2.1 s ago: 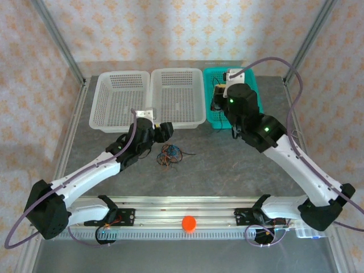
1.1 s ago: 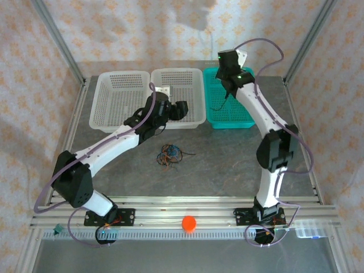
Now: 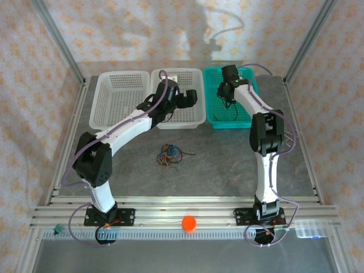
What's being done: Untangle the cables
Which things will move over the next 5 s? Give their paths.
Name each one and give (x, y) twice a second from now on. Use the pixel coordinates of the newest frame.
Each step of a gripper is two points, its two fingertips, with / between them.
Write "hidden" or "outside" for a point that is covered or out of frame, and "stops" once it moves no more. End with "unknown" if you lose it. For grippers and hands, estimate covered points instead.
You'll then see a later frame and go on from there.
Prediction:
robot's left gripper: (173, 95)/(193, 93) (165, 92)/(183, 89) (142, 103)/(162, 99) (141, 131)/(161, 127) (143, 155)/(162, 151) (147, 157)/(165, 154) (137, 157)/(152, 149) (138, 157)/(153, 149) (138, 157)/(154, 149) (140, 150)/(157, 144) (145, 151)/(161, 146)
robot's right gripper: (222, 95)/(226, 97) (218, 84)/(234, 93) (205, 87)/(223, 95) (187, 110)/(206, 112) (181, 142)/(193, 142) (186, 151)/(196, 152) (168, 150)/(175, 150) (166, 153)/(171, 153) (167, 152)/(168, 152) (170, 141)/(170, 141) (170, 139)/(170, 139)

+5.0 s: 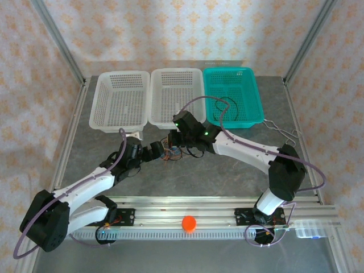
black cable: (173, 149) (172, 149) (170, 148) (165, 145) (164, 143) (166, 133) (171, 133) (175, 133) (180, 133) (178, 129) (178, 127)
orange cable: (168, 152) (168, 152) (167, 151) (164, 151) (163, 151) (159, 151) (166, 151) (172, 151) (179, 151) (176, 150) (176, 150)
tangle of blue, orange and black cables: (172, 151) (171, 151) (169, 151) (163, 151) (161, 152) (158, 151) (165, 151) (173, 151) (180, 150) (177, 149) (177, 149)
robot's left gripper: (145, 151)/(161, 146) (147, 154)/(161, 148) (148, 151)/(161, 145) (149, 150)/(162, 144) (150, 151)/(162, 145) (149, 155)/(161, 149) (143, 151)/(159, 146) (152, 136)/(170, 136) (166, 129)/(178, 131) (173, 123)/(173, 123) (171, 121)/(171, 121)
robot's right gripper: (170, 139)/(170, 139) (168, 140)/(168, 140) (166, 133)/(166, 133) (172, 124)/(172, 124) (175, 123)/(175, 123) (182, 110)/(182, 110) (185, 107)/(185, 107) (182, 108)/(182, 108) (180, 108)/(180, 108) (182, 107)/(182, 107) (193, 109)/(210, 111)

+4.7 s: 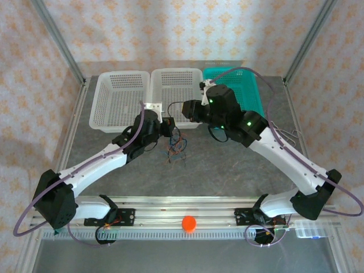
black cable: (177, 128) (179, 126) (179, 123) (182, 124) (183, 121) (184, 117) (183, 105) (181, 91) (180, 77) (187, 75) (193, 72)
orange cable: (175, 150) (176, 150) (178, 148) (179, 151) (180, 157) (180, 164) (180, 163) (180, 160) stops
tangle of blue, orange and black cables: (176, 149) (177, 150) (179, 148) (180, 152) (181, 158) (181, 164) stops
robot's left gripper: (173, 119)/(174, 119) (170, 122)/(170, 122) (171, 118)/(171, 118) (175, 121)/(175, 121) (177, 123)/(177, 123) (178, 112)/(178, 112) (173, 94)/(173, 94) (166, 70)/(166, 70) (174, 66)/(174, 66) (187, 58)/(187, 58) (188, 59)/(188, 59)
robot's right gripper: (184, 106)/(189, 106) (203, 111)/(222, 114) (190, 140)/(207, 135) (179, 143)/(190, 137) (177, 142)/(183, 138) (178, 146)/(183, 144) (181, 150)/(186, 148) (182, 151)/(189, 148) (199, 116)/(211, 112) (203, 98)/(212, 92) (196, 86)/(200, 84)

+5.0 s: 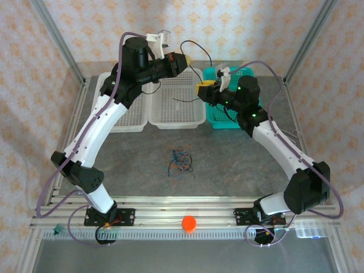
black cable: (193, 72) (192, 71) (222, 82) (227, 92) (231, 102) stops
robot's left gripper: (188, 59)/(188, 59) (182, 66)/(186, 65) (166, 88)/(175, 85) (154, 107)/(164, 105) (162, 126)/(172, 125) (161, 126)/(171, 125) (164, 116)/(174, 116) (155, 144)/(167, 144) (161, 151)/(174, 149) (163, 153)/(175, 151) (163, 155)/(175, 153)
robot's right gripper: (196, 87)/(200, 84) (204, 82)/(204, 82) (224, 75)/(224, 75) (232, 88)/(232, 88) (230, 96)/(232, 97) (227, 96)/(245, 99) (213, 99)/(232, 99) (191, 139)/(204, 134) (187, 149)/(197, 141) (184, 151)/(192, 144) (185, 147)/(188, 144)

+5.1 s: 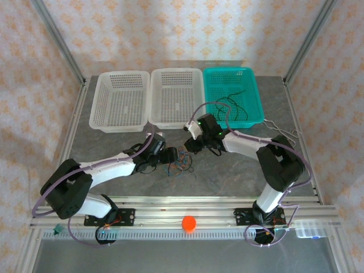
orange cable: (180, 157) (181, 155) (182, 152) (183, 147) (184, 142) (184, 141) (184, 140) (184, 139) (181, 132) (179, 120) (181, 108)
tangle of blue, orange and black cables: (181, 162) (181, 162) (181, 160) (181, 158) (181, 156) (179, 157) (179, 157) (179, 157) (178, 157) stops
robot's left gripper: (163, 156)/(175, 153) (165, 153)/(177, 151) (166, 154)/(178, 152) (165, 154)/(177, 153) (164, 156)/(176, 154) (157, 146)/(173, 144) (162, 135)/(178, 136) (173, 121)/(188, 124) (172, 131)/(183, 133) (169, 141)/(180, 142) (169, 147)/(180, 147)
robot's right gripper: (185, 146)/(187, 144) (186, 139)/(187, 139) (187, 135)/(187, 135) (185, 126)/(185, 125) (187, 116)/(187, 115) (188, 116)/(188, 116) (186, 114)/(186, 114) (185, 116)/(186, 116) (186, 109)/(186, 109) (191, 97)/(191, 97) (196, 86)/(196, 86)

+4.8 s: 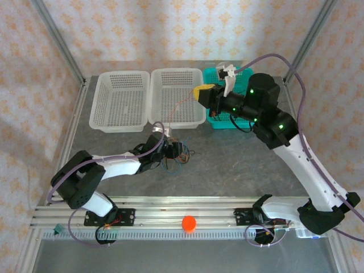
orange cable: (179, 113) (185, 101) (189, 92) (187, 93) (185, 98) stops
robot's left gripper: (169, 145)/(180, 145) (169, 147)/(180, 147) (155, 129)/(168, 128) (145, 114)/(164, 111) (146, 115)/(165, 111) (148, 118)/(166, 115) (145, 127)/(163, 124) (149, 149)/(164, 148) (148, 162)/(160, 161) (154, 162)/(164, 161) (158, 160)/(166, 160)
robot's right gripper: (195, 90)/(195, 90) (204, 74)/(204, 74) (205, 67)/(205, 67) (195, 67)/(195, 67) (185, 83)/(185, 83) (176, 96)/(186, 95) (178, 92)/(188, 91) (183, 120)/(192, 119) (178, 138)/(186, 137) (176, 140)/(184, 140) (176, 140)/(184, 140)

